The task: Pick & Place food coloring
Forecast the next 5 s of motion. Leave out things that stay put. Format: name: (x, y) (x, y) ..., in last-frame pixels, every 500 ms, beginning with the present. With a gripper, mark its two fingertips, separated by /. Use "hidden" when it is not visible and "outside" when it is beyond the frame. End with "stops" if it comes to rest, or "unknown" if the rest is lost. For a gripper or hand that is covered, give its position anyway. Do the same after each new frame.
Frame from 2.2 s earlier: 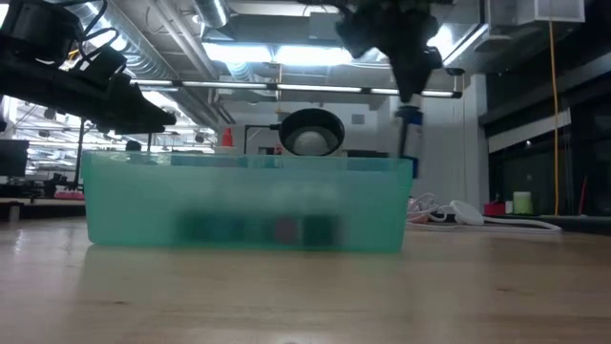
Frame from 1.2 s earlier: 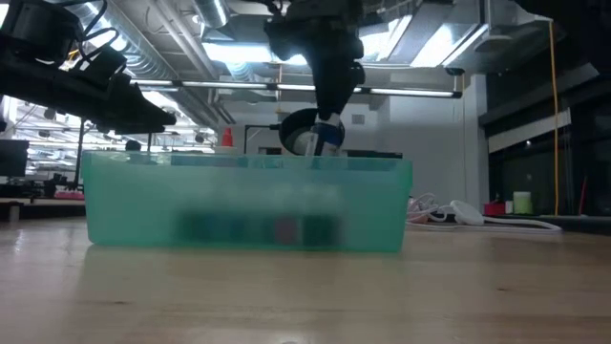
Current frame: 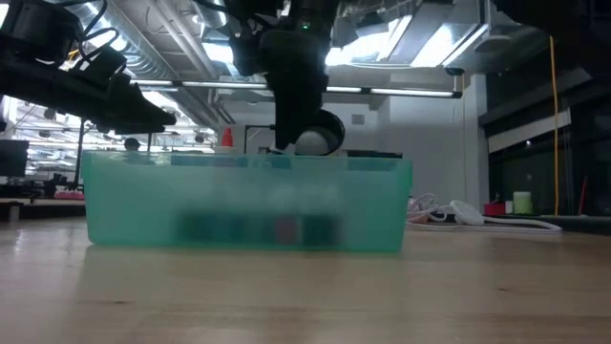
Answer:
robot's right gripper: (268, 152)/(273, 153) (263, 153)/(268, 155) (256, 147)/(262, 149) (252, 132)/(259, 133) (260, 85)/(269, 90) (357, 78)/(366, 96) (476, 93)/(482, 122) (553, 155)/(555, 166) outside/(608, 186) outside (592, 154)/(588, 160)

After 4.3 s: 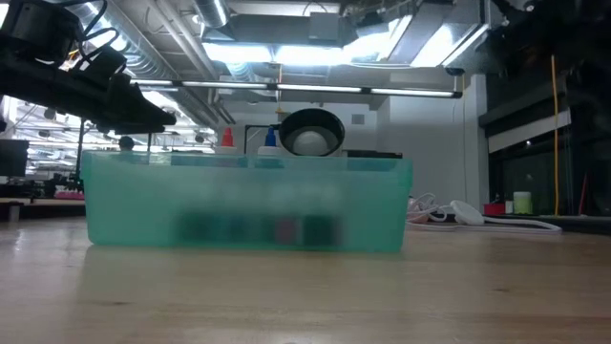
yellow food coloring bottle: hidden hidden hidden (441, 115) (372, 132) (326, 157) (318, 180) stops
robot's right gripper: outside outside (527, 121)/(524, 127) (418, 78)/(419, 85) (348, 79)/(352, 85) (315, 131)/(319, 133) (306, 159)/(311, 160) (301, 157)/(314, 158) (329, 126)/(350, 129) (418, 112)/(447, 120) (544, 121)/(582, 128)

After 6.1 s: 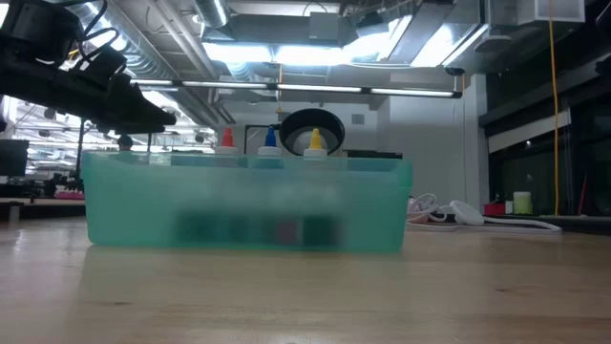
pink food coloring bottle: hidden hidden hidden hidden (500, 76) (434, 91) (351, 108) (315, 128) (308, 153) (303, 172) (302, 181)
robot's right gripper: outside outside outside outside (545, 66)/(546, 76) (391, 47)/(397, 59) (333, 77)/(342, 87) (310, 107)/(319, 113) (302, 129)/(312, 133) (297, 149)/(307, 150) (295, 149)/(309, 150)

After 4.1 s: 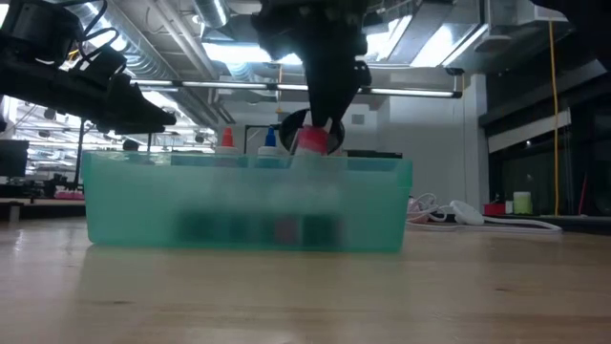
pink food coloring bottle: (307, 159) (302, 175) (303, 181) (307, 181) (312, 181) stops
robot's right gripper: (301, 135)/(311, 138) (296, 149)/(307, 150) (295, 149)/(309, 150) (303, 108)/(316, 114) (395, 54)/(421, 81) outside outside outside outside outside outside

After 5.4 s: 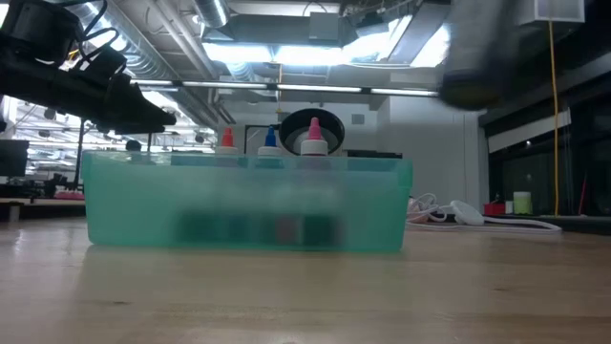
black food coloring bottle: (481, 36) (348, 79) (284, 89) (270, 123) (255, 158) (252, 166) (251, 169) (255, 182) (264, 188) (279, 215) (284, 226)
robot's right gripper: outside/(482, 27) (347, 58)/(353, 73) (282, 68)/(292, 82) (262, 115)/(273, 123) (254, 141)/(264, 146) (255, 147)/(266, 152) (250, 146)/(262, 151) (248, 161)/(260, 166) (244, 159)/(261, 166) (240, 153)/(255, 160) (231, 154)/(247, 161)

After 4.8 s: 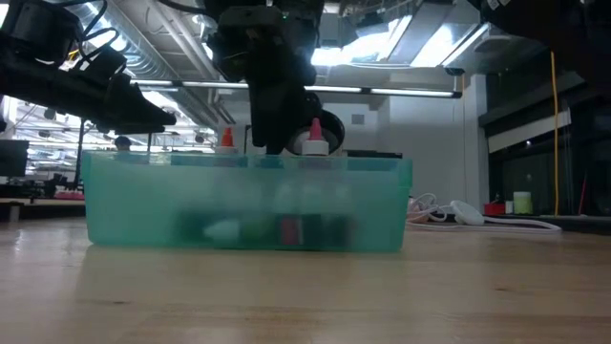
robot's right gripper: (241, 154)/(256, 160) (213, 147)/(230, 155) (165, 22)/(183, 45) outside/(286, 1) (363, 5)/(370, 23) (414, 83)/(423, 96) (442, 154)/(460, 166) (452, 167)/(473, 174) (459, 137)/(478, 144) (466, 110)/(485, 121) (466, 112)/(485, 123)

